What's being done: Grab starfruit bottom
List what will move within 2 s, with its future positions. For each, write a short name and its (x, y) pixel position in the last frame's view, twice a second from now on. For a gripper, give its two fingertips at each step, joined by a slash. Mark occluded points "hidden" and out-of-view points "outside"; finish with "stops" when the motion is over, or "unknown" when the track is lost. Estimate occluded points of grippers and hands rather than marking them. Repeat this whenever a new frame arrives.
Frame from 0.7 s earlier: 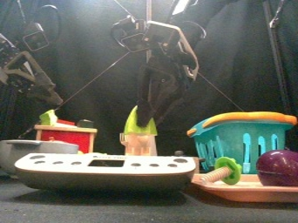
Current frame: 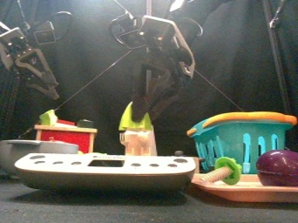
green starfruit half: (135, 118) (138, 117) (141, 118) (142, 121) (144, 123)
left gripper: (57, 85)/(57, 98) (45, 106)/(50, 109) (41, 117)/(49, 114) (45, 120)/(50, 114) (48, 122)/(52, 114)
right gripper: (136, 122)/(149, 121) (140, 121)/(151, 120) (143, 122)/(154, 121) (145, 125)/(155, 124) (146, 128)/(157, 126)

